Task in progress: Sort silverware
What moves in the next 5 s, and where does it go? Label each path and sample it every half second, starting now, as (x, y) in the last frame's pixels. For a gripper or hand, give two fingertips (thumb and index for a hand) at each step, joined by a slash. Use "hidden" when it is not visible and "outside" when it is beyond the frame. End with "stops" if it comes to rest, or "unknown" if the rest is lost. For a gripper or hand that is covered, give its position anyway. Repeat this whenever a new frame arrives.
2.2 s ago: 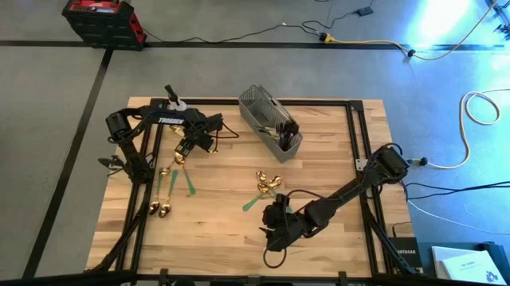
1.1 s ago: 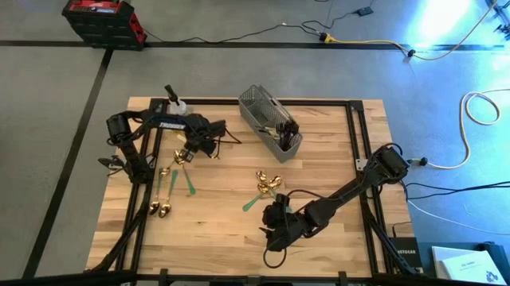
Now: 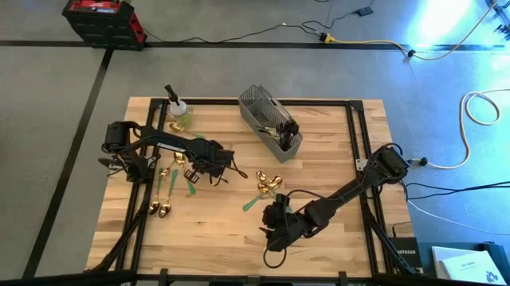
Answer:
yellow-handled knife: (207, 169) (223, 183) (226, 185) (232, 184) (233, 191) stops
robot's left gripper: (206, 166)/(204, 168) (223, 180)/(221, 182) (222, 179)/(221, 181) (228, 182)/(228, 182) (230, 183)/(230, 183) (225, 180)/(220, 187) (231, 179)/(226, 189) (220, 169)/(217, 179) (215, 173)/(211, 183) (220, 178)/(215, 187) (220, 183)/(217, 188)
robot's right gripper: (260, 227)/(263, 213) (260, 227)/(263, 213) (260, 228)/(264, 214) (267, 232)/(270, 217) (275, 244)/(278, 227) (273, 240)/(277, 224) (273, 240)/(277, 224) (273, 239)/(277, 223) stops

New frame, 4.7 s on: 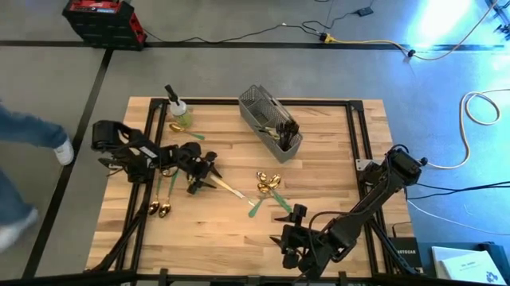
yellow-handled knife: (233, 191) (232, 191) (233, 187) (232, 183) (232, 175) (237, 162) (239, 162) (241, 161) (241, 162) (243, 159) (252, 151)
robot's left gripper: (221, 180)/(216, 189) (220, 184)/(219, 187) (225, 184)/(224, 186) (220, 179)/(219, 182) (216, 173)/(216, 177) (228, 165)/(229, 168) (233, 161)/(235, 165) stops
robot's right gripper: (271, 236)/(275, 220) (271, 236)/(275, 220) (271, 237)/(275, 221) (282, 234)/(287, 218) (267, 219)/(274, 207) (244, 186)/(249, 174) (242, 174)/(247, 162) (244, 165)/(248, 154) (236, 161)/(240, 151) (235, 162)/(237, 158) (236, 161)/(236, 160)

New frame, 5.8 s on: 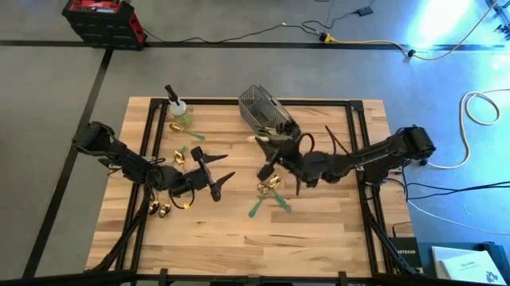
robot's left gripper: (228, 157)/(235, 172) (233, 161)/(236, 176) (233, 161)/(236, 176) (233, 162)/(236, 177) (233, 162)/(236, 177) (236, 171)/(235, 187) (235, 185)/(232, 200) stops
robot's right gripper: (257, 137)/(257, 136) (267, 120)/(268, 120) (271, 126)/(272, 125) (270, 126)/(273, 124) (266, 123)/(269, 121) (248, 150)/(250, 147) (265, 215)/(265, 211) (268, 208)/(268, 205) (270, 198)/(272, 191) stops

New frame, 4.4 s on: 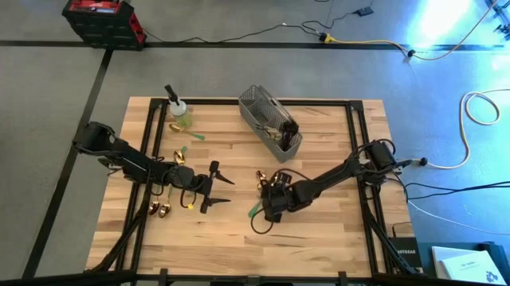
gold spoon with green handle: (274, 198) (268, 196) (262, 195) (258, 202) (253, 209) (253, 208) stops
robot's left gripper: (235, 185)/(231, 200) (235, 185)/(231, 200) (235, 185)/(231, 200) (234, 194)/(231, 207) stops
robot's right gripper: (268, 197)/(270, 192) (269, 195)/(269, 195) (259, 192)/(259, 192) (245, 215)/(245, 215) (247, 213)/(247, 213) (246, 207)/(246, 207) (246, 201)/(246, 201) (246, 201)/(246, 201) (246, 202)/(246, 202) stops

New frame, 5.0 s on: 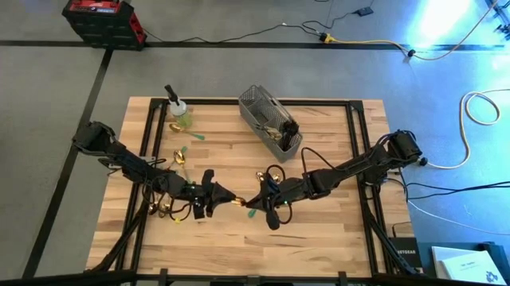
gold spoon with green handle: (252, 204) (251, 205) (250, 205) (249, 206) (249, 206) (249, 199) (249, 177) (249, 152) (244, 119) (239, 92) (243, 88)
robot's left gripper: (236, 198)/(236, 199) (236, 198)/(236, 198) (236, 197)/(236, 197) (236, 198)/(236, 198) (236, 198)/(236, 198) (237, 193)/(237, 193) (238, 178)/(238, 178) (240, 146)/(240, 146) (237, 112)/(237, 112) (228, 80)/(228, 80) (236, 75)/(236, 75)
robot's right gripper: (246, 206)/(246, 206) (246, 205)/(246, 205) (246, 206)/(246, 201) (248, 209)/(250, 195) (260, 199)/(262, 184) (274, 187)/(280, 172) (293, 188)/(302, 175) (294, 191)/(304, 178) stops

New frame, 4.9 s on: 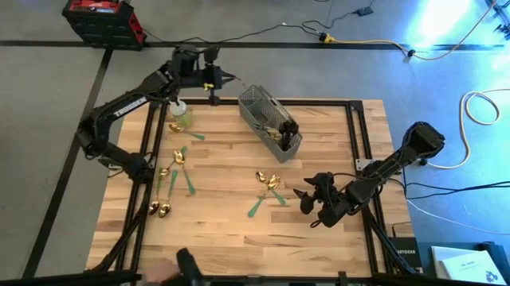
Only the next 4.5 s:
gold spoon with green handle: (243, 87) (243, 88) (244, 89) (243, 92) (243, 98) (246, 103) stops
human hand: (178, 273)/(172, 261) (182, 271)/(180, 260) (186, 269)/(189, 258) (189, 268)/(194, 255) (190, 269)/(194, 256) (191, 271)/(195, 259) outside outside outside outside
robot's left gripper: (235, 77)/(235, 77) (233, 71)/(233, 71) (236, 77)/(236, 77) (238, 81)/(238, 81) (238, 79)/(239, 86) (242, 89)/(243, 96) (244, 148)/(243, 152) (248, 166)/(249, 169) (256, 169)/(257, 171) (257, 173)/(258, 176)
robot's right gripper: (294, 190)/(304, 181) (292, 191)/(302, 182) (290, 194)/(300, 184) (290, 194)/(299, 185) (290, 194)/(299, 185) (290, 194)/(299, 185) (289, 194)/(298, 185) (287, 194)/(296, 185) (278, 200)/(286, 188) (270, 201)/(278, 188)

